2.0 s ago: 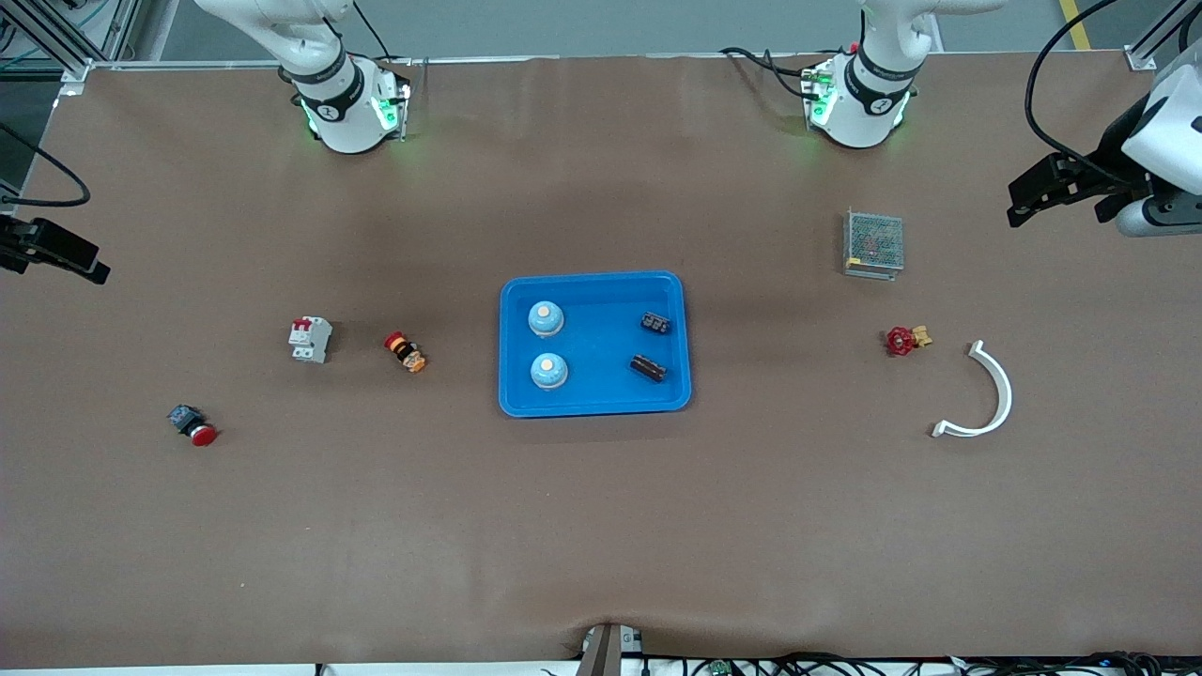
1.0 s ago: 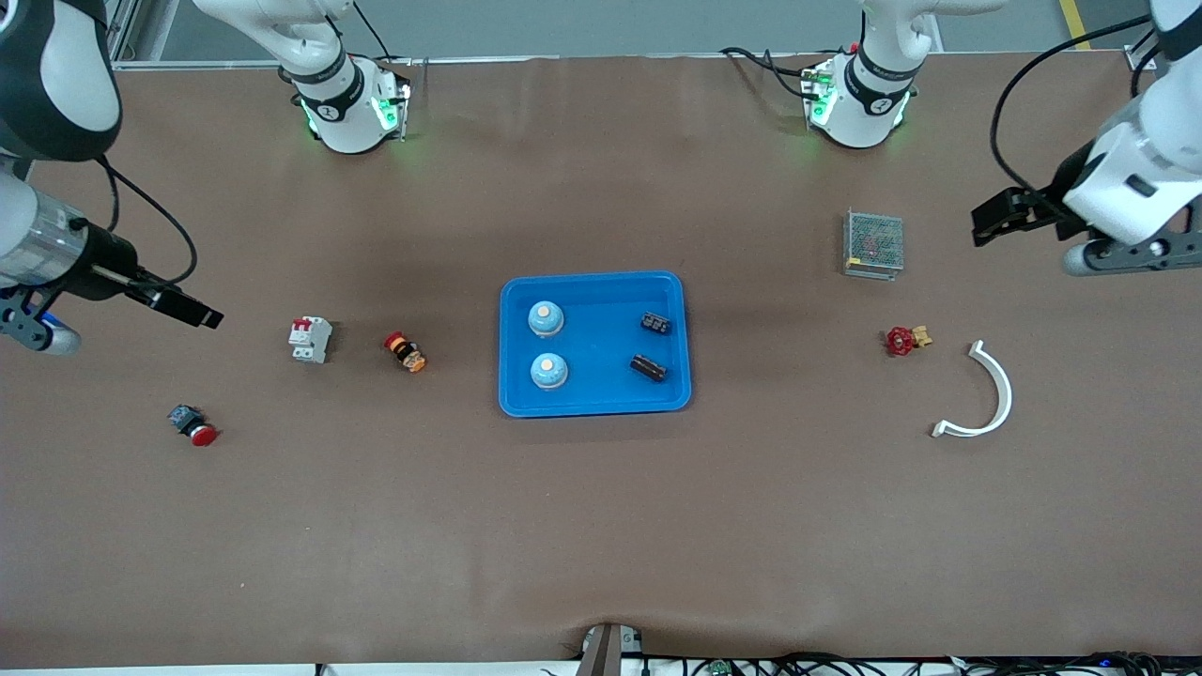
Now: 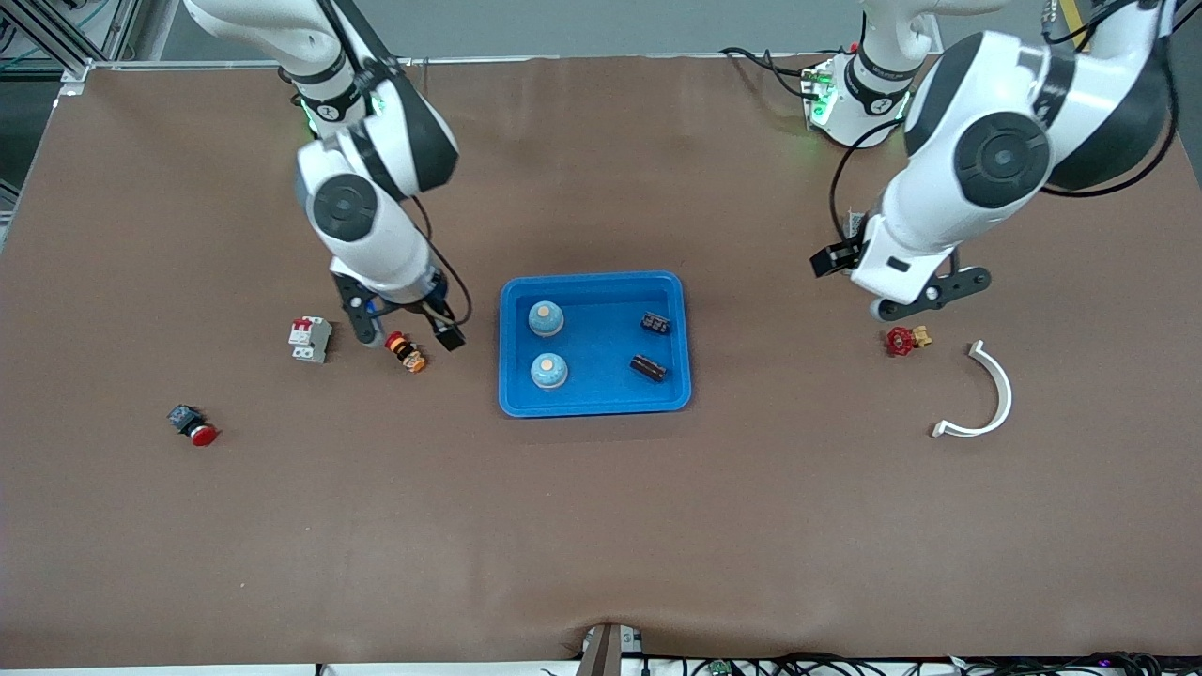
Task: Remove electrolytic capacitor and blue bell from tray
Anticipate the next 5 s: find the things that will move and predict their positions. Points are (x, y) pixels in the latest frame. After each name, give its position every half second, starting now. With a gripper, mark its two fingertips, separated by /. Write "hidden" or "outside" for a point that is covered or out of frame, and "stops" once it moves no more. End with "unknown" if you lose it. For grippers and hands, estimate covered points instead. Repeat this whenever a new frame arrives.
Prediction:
blue bell: (548, 370) (548, 370) (548, 370) (548, 370) (541, 373) (516, 381) hidden (295, 396) (251, 396) stops
robot's left gripper: (828, 269)/(889, 247) (774, 281)/(828, 254) (734, 298)/(781, 266) (709, 311)/(750, 276) (674, 323)/(707, 286) (656, 332)/(675, 300) (647, 335)/(662, 308) (648, 330)/(655, 316) (649, 341)/(656, 327) (673, 338)/(682, 323) (733, 334)/(746, 319)
robot's right gripper: (436, 292)/(457, 338) (491, 322)/(503, 369) (526, 343)/(535, 389) (541, 341)/(551, 386) (540, 359)/(546, 390) (474, 364)/(498, 389) (354, 388)/(392, 396) (283, 399)/(321, 398) (232, 399)/(268, 394) stops

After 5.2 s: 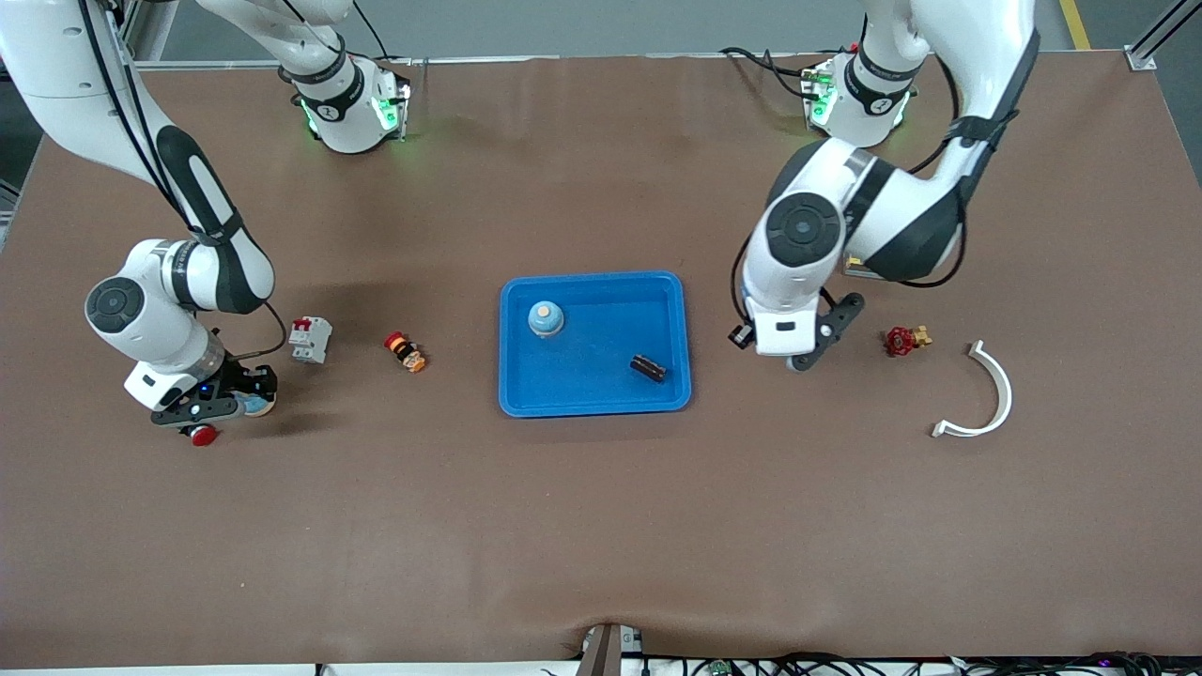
robot's left gripper: (754, 333)/(768, 319) (814, 333)/(830, 320) (852, 324)/(868, 313) (873, 329)/(889, 319) (886, 324)/(901, 315) (879, 318)/(895, 309) (868, 317)/(884, 308) (862, 319)/(877, 310) (862, 319)/(877, 311) (857, 330)/(896, 308) (840, 335)/(883, 307)
robot's right gripper: (234, 402)/(268, 397) (225, 400)/(274, 393) (279, 383)/(324, 397) (369, 363)/(409, 388) (450, 348)/(498, 363) (515, 343)/(566, 348) (526, 341)/(575, 341) (532, 338)/(579, 336) (528, 322)/(576, 320) (522, 318)/(569, 315) (527, 321)/(558, 319)

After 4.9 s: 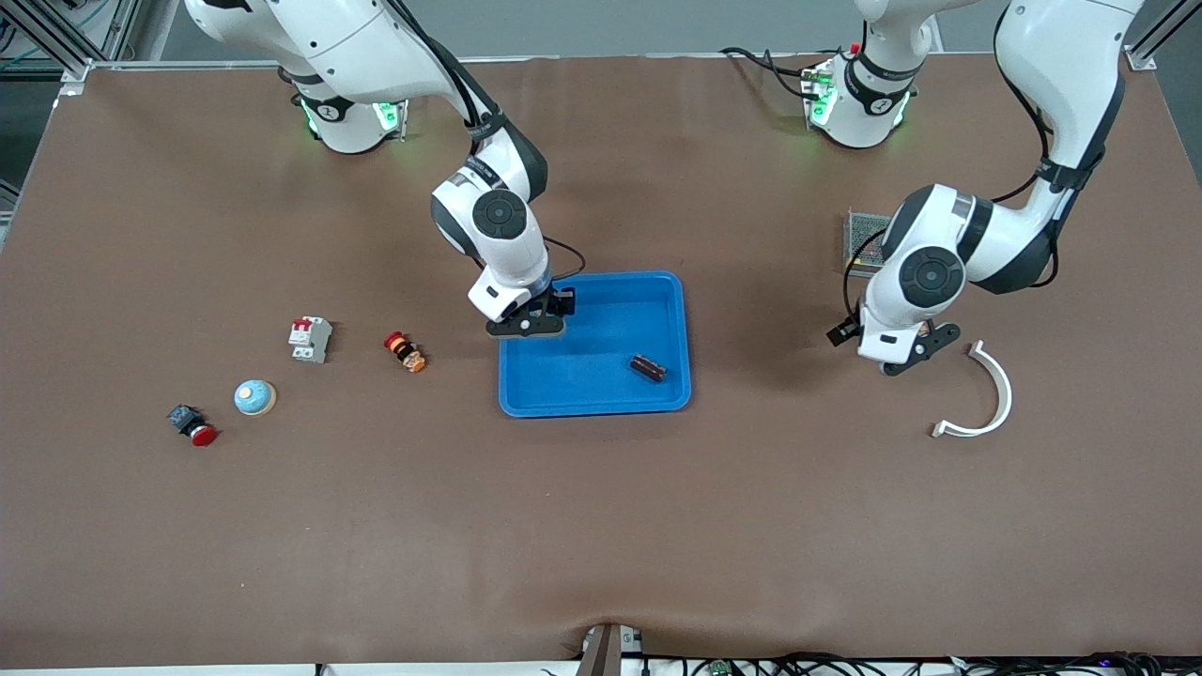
blue bell: hidden hidden hidden (370, 381) (322, 390) (336, 396) (346, 398) stops
robot's left gripper: (844, 334)/(887, 307) (809, 336)/(843, 310) (739, 340)/(765, 314) (675, 357)/(695, 332) (652, 370)/(668, 345) (641, 381)/(655, 356) (644, 376)/(652, 363) (645, 383)/(652, 370) (679, 380)/(688, 367) (728, 381)/(740, 368) (802, 381)/(815, 371)
robot's right gripper: (524, 320)/(560, 318) (527, 318)/(559, 319) (467, 339)/(504, 338) (349, 383)/(385, 379) (297, 393)/(330, 387) (315, 401)/(347, 394) (327, 406)/(358, 399) (325, 399)/(372, 388) (277, 409)/(333, 396) (202, 409)/(267, 398) (102, 360)/(181, 359)

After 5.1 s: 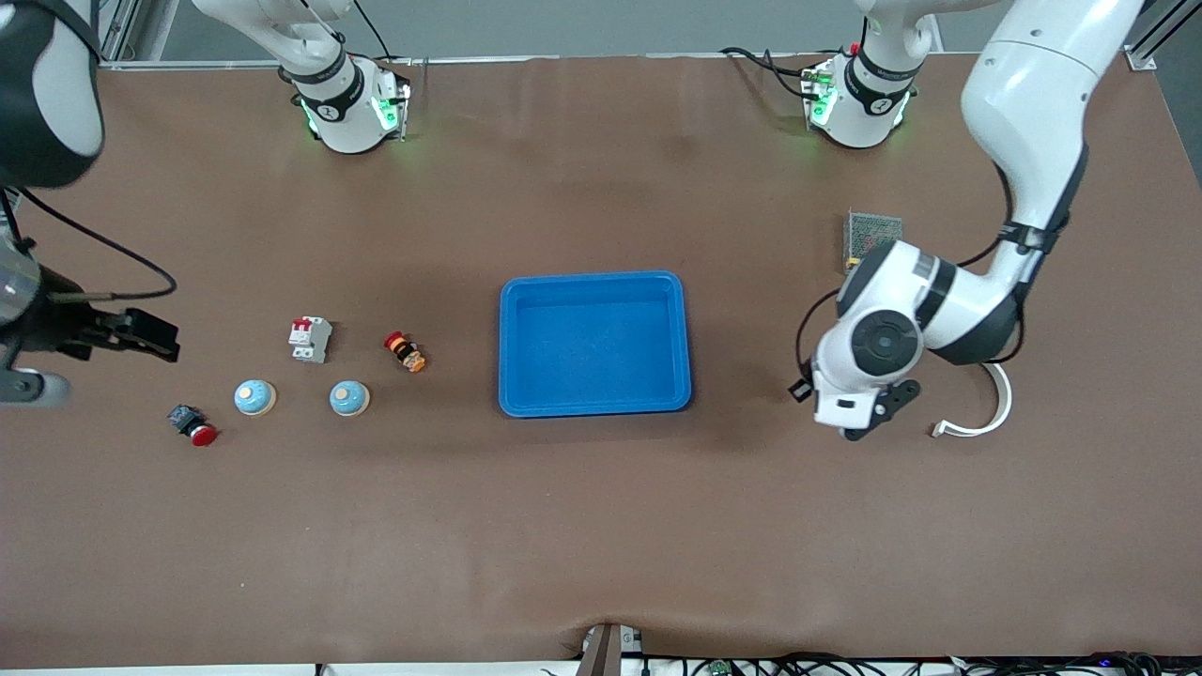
robot's left gripper: (813, 381)/(826, 371) (869, 383)/(883, 374) (898, 390)/(912, 381) (908, 392)/(922, 384) (910, 410)/(952, 384) (914, 419)/(969, 394) (954, 401)/(1019, 382) (993, 367)/(1070, 353) (1000, 344)/(1080, 334) (1050, 305)/(1130, 302) (1059, 237)/(1143, 238)
robot's right gripper: (93, 351)/(173, 353) (56, 317)/(134, 326) (37, 303)/(115, 314) (29, 297)/(106, 309) (21, 291)/(99, 304) outside/(65, 288) outside/(55, 259) (32, 225)/(108, 230) stops

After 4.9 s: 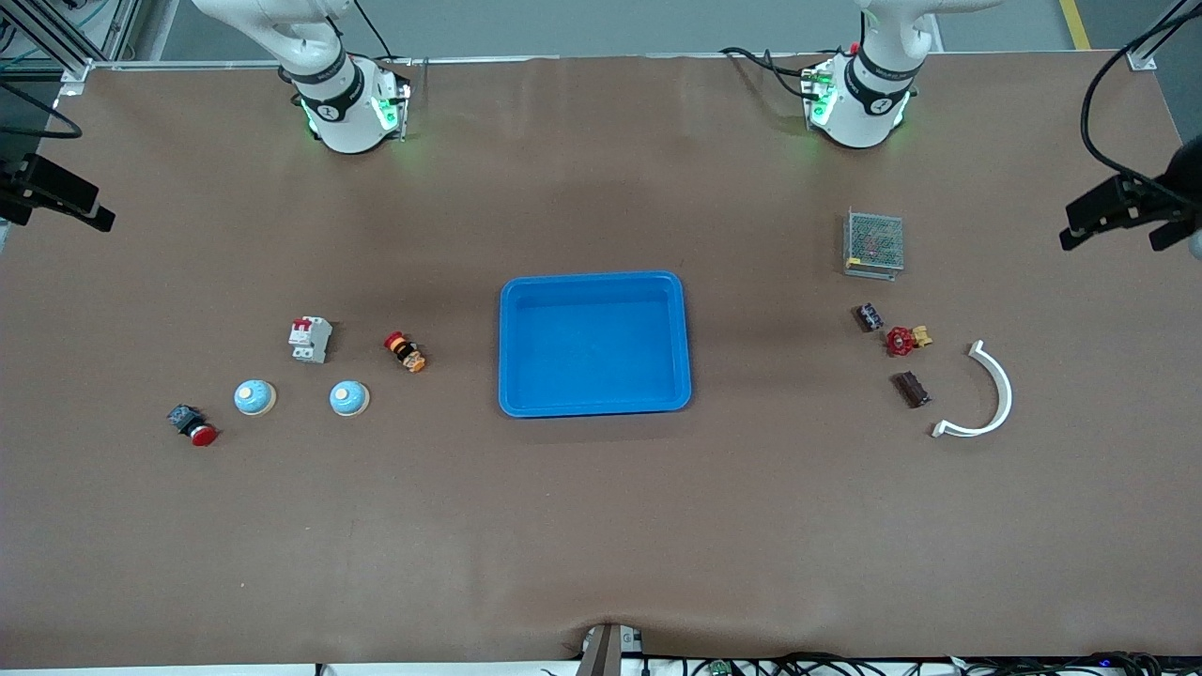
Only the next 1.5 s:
robot's left gripper: (1064, 245)/(1148, 245) (1052, 222)/(1136, 223) (1009, 217)/(1089, 216) (1003, 219)/(1087, 218)
robot's right gripper: (33, 219)/(110, 224) (31, 216)/(113, 220) (34, 216)/(116, 219) (56, 231)/(137, 231)

